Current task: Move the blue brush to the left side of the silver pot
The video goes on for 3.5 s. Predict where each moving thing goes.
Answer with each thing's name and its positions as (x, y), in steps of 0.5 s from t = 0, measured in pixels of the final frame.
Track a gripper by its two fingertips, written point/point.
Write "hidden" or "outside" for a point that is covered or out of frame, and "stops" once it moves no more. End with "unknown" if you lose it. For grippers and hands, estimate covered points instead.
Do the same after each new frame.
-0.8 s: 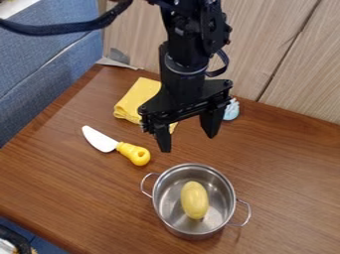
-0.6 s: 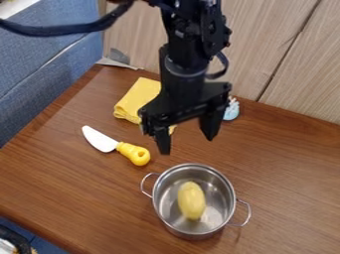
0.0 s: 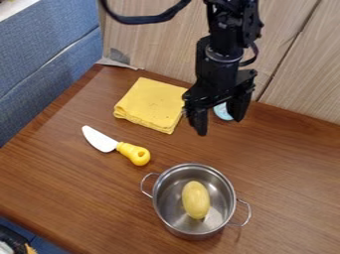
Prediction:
blue brush: (217, 103) (217, 103) (215, 99) (212, 97) (208, 99) (176, 87) (118, 113) (81, 156)
yellow folded cloth: (154, 104) (153, 104) (153, 104) (150, 106) (146, 108) stops
black robot gripper: (202, 134)/(239, 121) (211, 115)/(239, 102) (212, 114)/(235, 103) (213, 113)/(232, 104) (210, 115)/(229, 107) (177, 106)/(201, 97) (116, 135)/(144, 127) (77, 179)/(107, 171)

